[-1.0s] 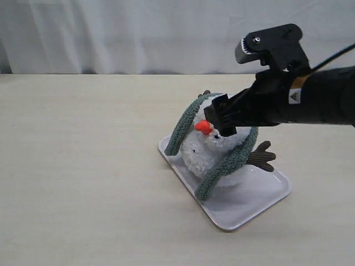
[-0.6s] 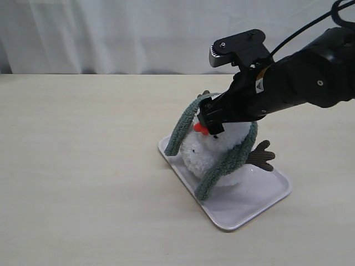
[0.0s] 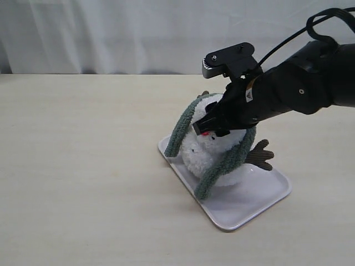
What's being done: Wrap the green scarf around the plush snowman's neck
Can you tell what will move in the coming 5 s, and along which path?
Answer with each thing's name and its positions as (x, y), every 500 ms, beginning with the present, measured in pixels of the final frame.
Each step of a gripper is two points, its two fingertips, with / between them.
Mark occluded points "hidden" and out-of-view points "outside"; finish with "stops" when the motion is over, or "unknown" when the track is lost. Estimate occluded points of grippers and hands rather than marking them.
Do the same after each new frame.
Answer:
white plush snowman: (217, 143) (217, 138) (201, 147) (196, 154) (195, 153) (193, 142) (193, 140) (193, 140) (194, 140) (194, 140) (194, 144)
green scarf: (212, 146) (214, 142) (199, 151) (192, 157) (192, 157) (190, 147) (190, 146) (191, 146) (191, 146) (191, 148) (191, 154)
white rectangular tray: (225, 178) (228, 166) (206, 168) (195, 168) (194, 168) (192, 162) stops
robot's right gripper: (207, 126)/(231, 115) (212, 133)/(227, 111) (199, 151)/(203, 124) (200, 153)/(197, 124) (196, 144)/(195, 116) (193, 145)/(196, 105) (193, 115)/(210, 78) (233, 112)/(234, 110) (190, 90)/(193, 88) (174, 103)/(176, 102) (170, 112)/(172, 111)

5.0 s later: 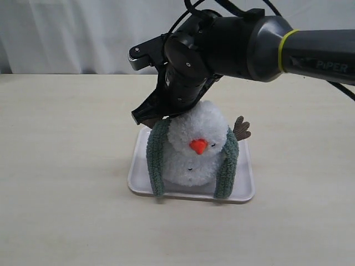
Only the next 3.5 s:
robot's right gripper: (170, 112)/(172, 111) (147, 100)/(168, 94) (129, 191)/(156, 177) (137, 199)/(163, 185) (136, 194)/(158, 182) (153, 183)/(155, 182) (200, 193)/(203, 192) (211, 208)/(213, 207)

